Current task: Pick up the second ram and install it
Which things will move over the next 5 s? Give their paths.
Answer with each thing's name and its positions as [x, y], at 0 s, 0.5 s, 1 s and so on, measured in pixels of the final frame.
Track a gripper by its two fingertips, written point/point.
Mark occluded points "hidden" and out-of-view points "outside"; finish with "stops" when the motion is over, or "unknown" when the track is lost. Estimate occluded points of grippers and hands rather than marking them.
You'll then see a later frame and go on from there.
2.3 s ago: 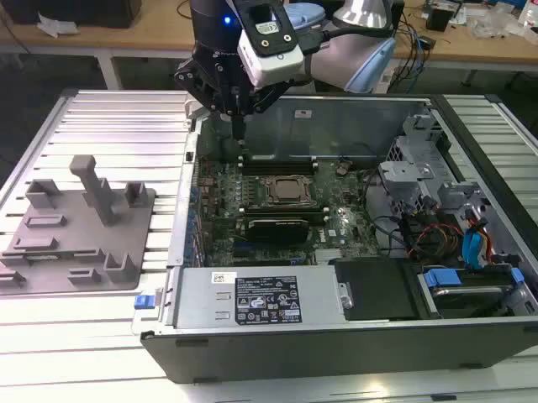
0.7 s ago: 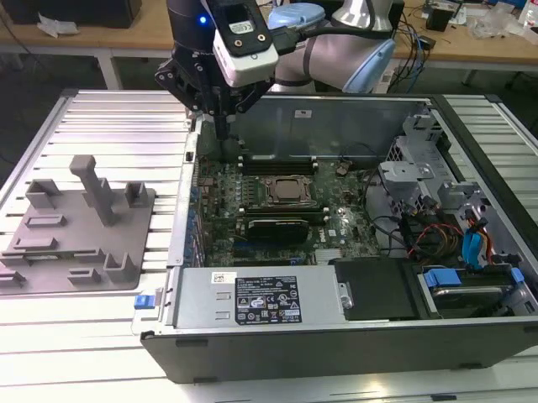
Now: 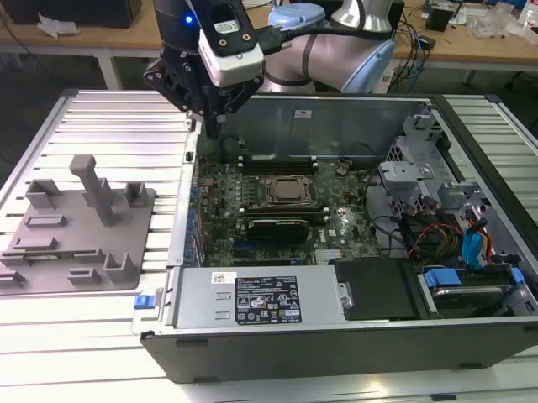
gripper: [212, 149]/[212, 149] [203, 149]/[203, 149] [196, 150]/[196, 150] [188, 150]/[188, 150] [180, 150]/[180, 150] [167, 150]/[167, 150] [158, 150]/[158, 150] [150, 150]/[150, 150] [140, 150]/[140, 150] [119, 151]/[119, 151] [98, 151]/[98, 151]

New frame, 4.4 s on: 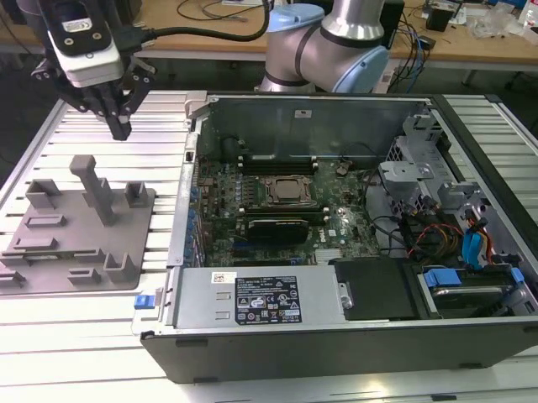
gripper: [123, 151]/[123, 151] [102, 151]/[102, 151] [86, 152]/[86, 152] [66, 152]/[66, 152] [51, 153]/[51, 153] [40, 157]/[40, 157] [34, 164]/[34, 164] [26, 176]/[26, 176] [22, 187]/[22, 187] [21, 197]/[21, 197] [21, 206]/[21, 206]

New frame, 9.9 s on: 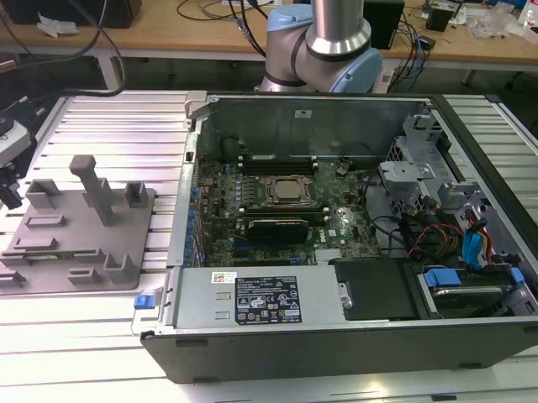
gripper: [16, 217]/[16, 217] [16, 218]/[16, 218] [15, 219]/[15, 219] [14, 219]/[14, 219] [14, 220]/[14, 220] [13, 221]/[13, 221] [12, 222]/[12, 222] [12, 224]/[12, 224] [17, 230]/[17, 230] [22, 236]/[22, 236] [29, 244]/[29, 244]

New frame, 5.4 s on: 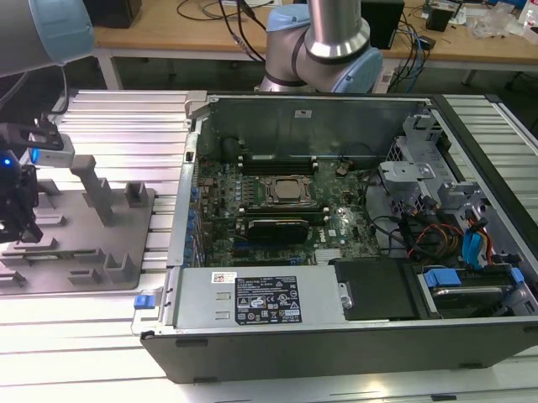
gripper: [33, 250]/[33, 250] [35, 255]/[35, 255] [38, 258]/[38, 258] [38, 258]/[38, 258] [40, 255]/[37, 262] [40, 257]/[38, 264] [42, 259]/[40, 266] [43, 260]/[41, 267] stops

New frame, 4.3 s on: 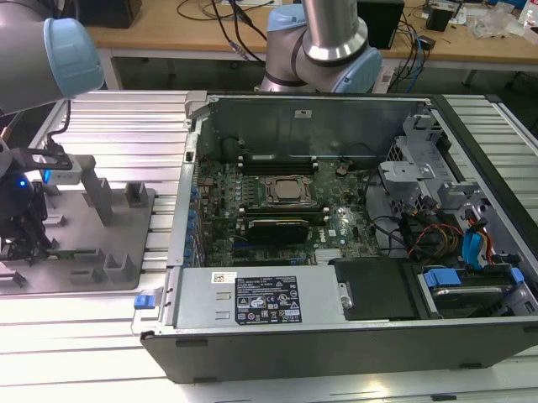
green RAM stick: [51, 256] [52, 255] [52, 255] [53, 254] [53, 253] [53, 252] [52, 251] [52, 250] [50, 248] [49, 246] [47, 243]
gripper: [43, 261]/[41, 268] [43, 262]/[41, 268] [42, 264]/[42, 265] [42, 265]/[42, 265] [43, 264]/[43, 264] [42, 265]/[42, 265] [40, 262]/[40, 262] [39, 261]/[39, 261] [39, 261]/[39, 261] [37, 259]/[37, 259] [33, 253]/[33, 253]

